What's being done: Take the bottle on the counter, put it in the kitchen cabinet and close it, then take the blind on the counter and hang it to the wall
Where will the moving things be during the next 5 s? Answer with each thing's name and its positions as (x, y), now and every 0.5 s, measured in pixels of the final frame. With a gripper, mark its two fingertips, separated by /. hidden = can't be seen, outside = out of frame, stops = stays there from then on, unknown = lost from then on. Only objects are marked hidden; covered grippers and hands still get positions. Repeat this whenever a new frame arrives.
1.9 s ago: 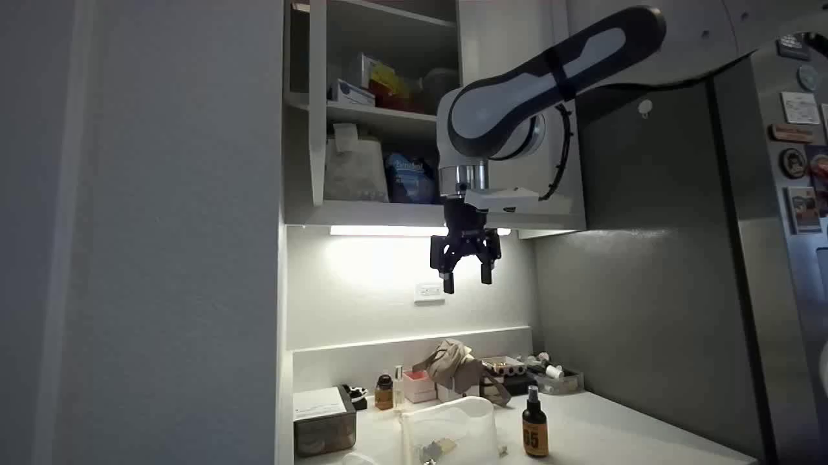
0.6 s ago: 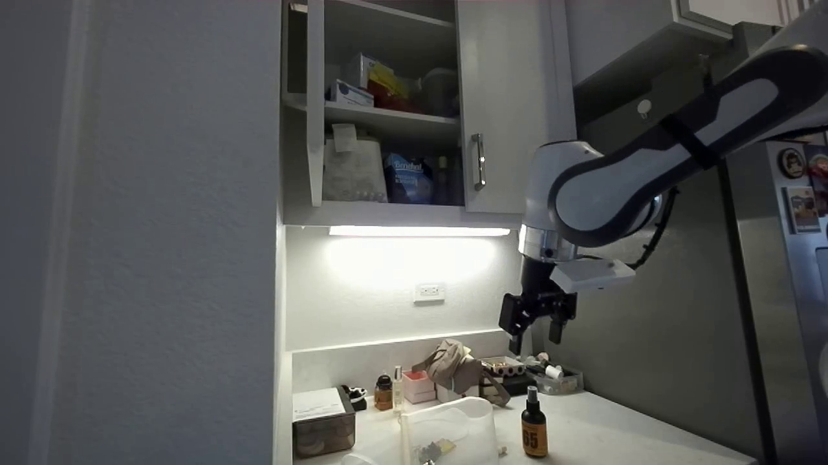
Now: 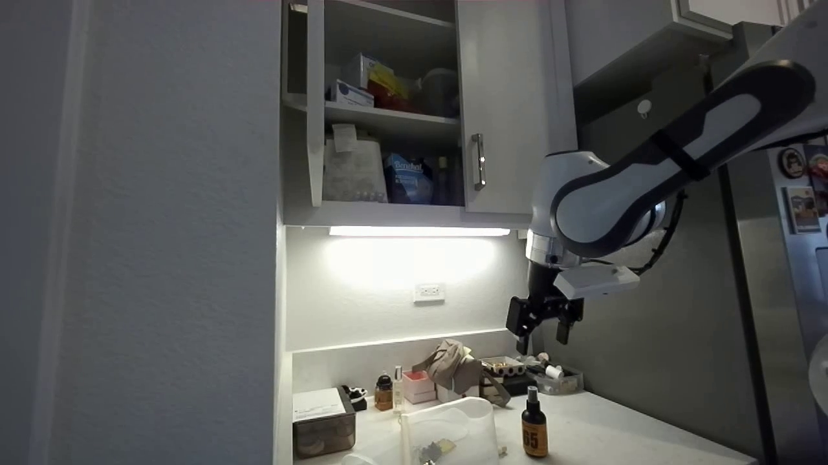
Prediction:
gripper: (558, 341)/(522, 350) (561, 347)/(525, 357) (561, 353)/(526, 365) (556, 379)/(520, 395) (556, 387)/(518, 405) (561, 402)/(524, 423) (569, 408)/(532, 430) (570, 411)/(531, 429) (582, 414)/(543, 427) (596, 420)/(559, 429) (620, 423)/(586, 429)

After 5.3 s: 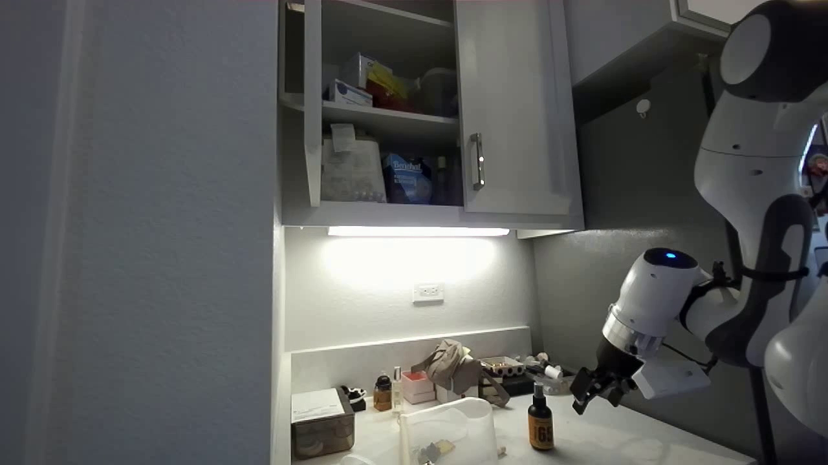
gripper: (609, 402)/(578, 409) (581, 400)/(553, 410) (557, 408)/(526, 423) (568, 426)/(533, 444) (576, 425)/(539, 442) (586, 421)/(549, 435) (587, 425)/(550, 438) (576, 427)/(540, 440) (563, 420)/(528, 434) (553, 423)/(527, 434) (541, 426)/(522, 434)

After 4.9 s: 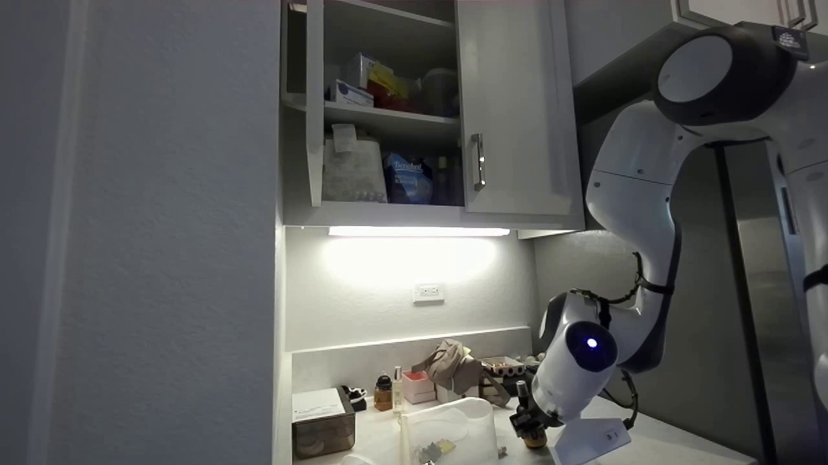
dark spray bottle with orange label: (529, 418) (527, 412) (519, 378) (503, 343) (483, 309) (478, 257) (488, 216) (484, 207) (480, 199) (473, 192) (460, 186)
gripper: (542, 426)/(523, 434) (539, 422)/(520, 429) (530, 387)/(510, 392) (514, 357)/(494, 361) (493, 318)/(472, 321) (489, 267)/(467, 268) (498, 228)/(477, 227) (494, 215)/(473, 213) (492, 216)/(471, 214) (485, 202)/(464, 200) (471, 192)/(451, 190)

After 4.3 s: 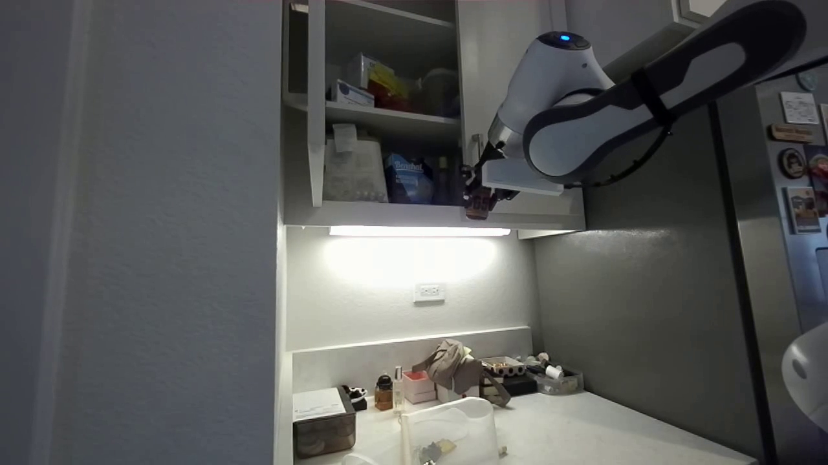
dark spray bottle with orange label: (477, 194) (464, 188) (451, 182) (443, 178) (433, 172) (420, 177) (420, 182) (415, 183) stops
gripper: (488, 207)/(467, 204) (476, 196)/(456, 194) (461, 184)/(441, 182) (454, 181)/(435, 181) (442, 182)/(424, 183) (428, 190)/(410, 191) (430, 194)/(413, 194) (420, 195)/(402, 195) (422, 200)/(390, 201) (426, 191)/(394, 192) (440, 177)/(408, 180)

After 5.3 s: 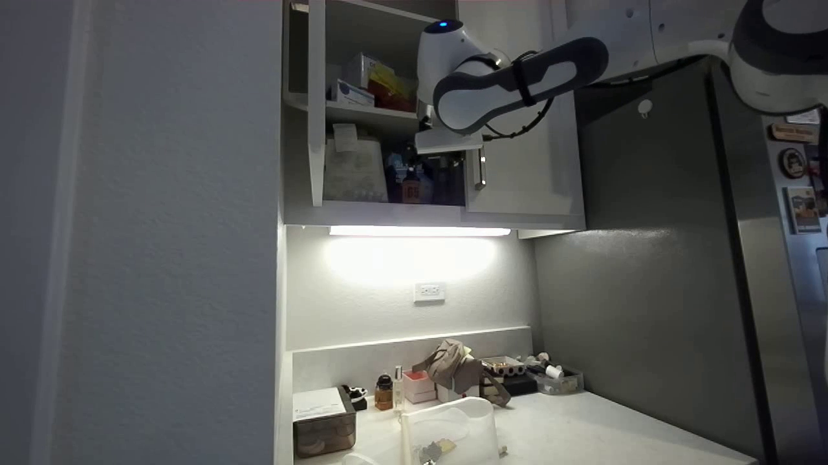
gripper: (449, 172)/(416, 176) (456, 175)/(423, 179) (469, 184)/(435, 188) (494, 194)/(461, 200) (515, 213)/(481, 218) (519, 228)/(481, 232) (498, 211)/(449, 211) (473, 154)/(420, 143) (424, 132)/(377, 106) (401, 136)/(356, 110) (419, 125)/(380, 101)

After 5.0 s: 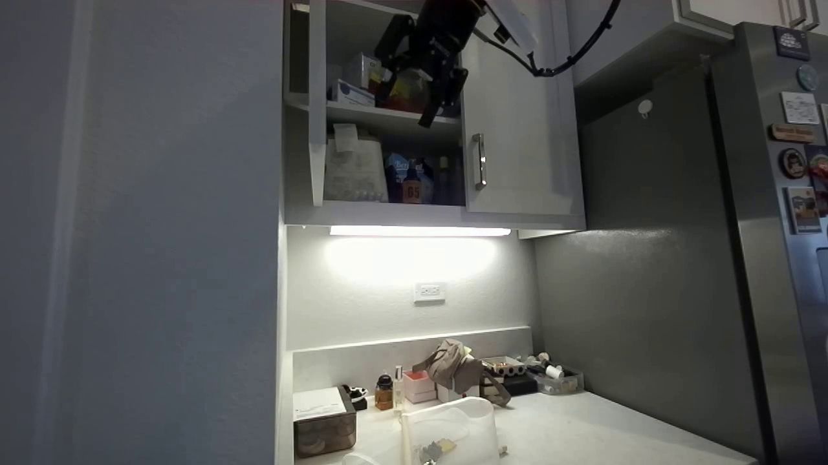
white cabinet door with metal handle: (316, 97) (316, 97) (316, 97) (316, 97) (316, 97) (316, 97) (316, 97) (316, 97) (321, 96) (338, 93) (351, 90)
gripper: (419, 125)/(380, 101) (425, 110)/(392, 79) (414, 86)/(383, 46) (401, 62)/(369, 13) (385, 29)/outside (361, 1)/outside (359, 10)/outside (349, 30)/outside (331, 26)/outside (370, 41)/(320, 3) (407, 58)/(360, 29)

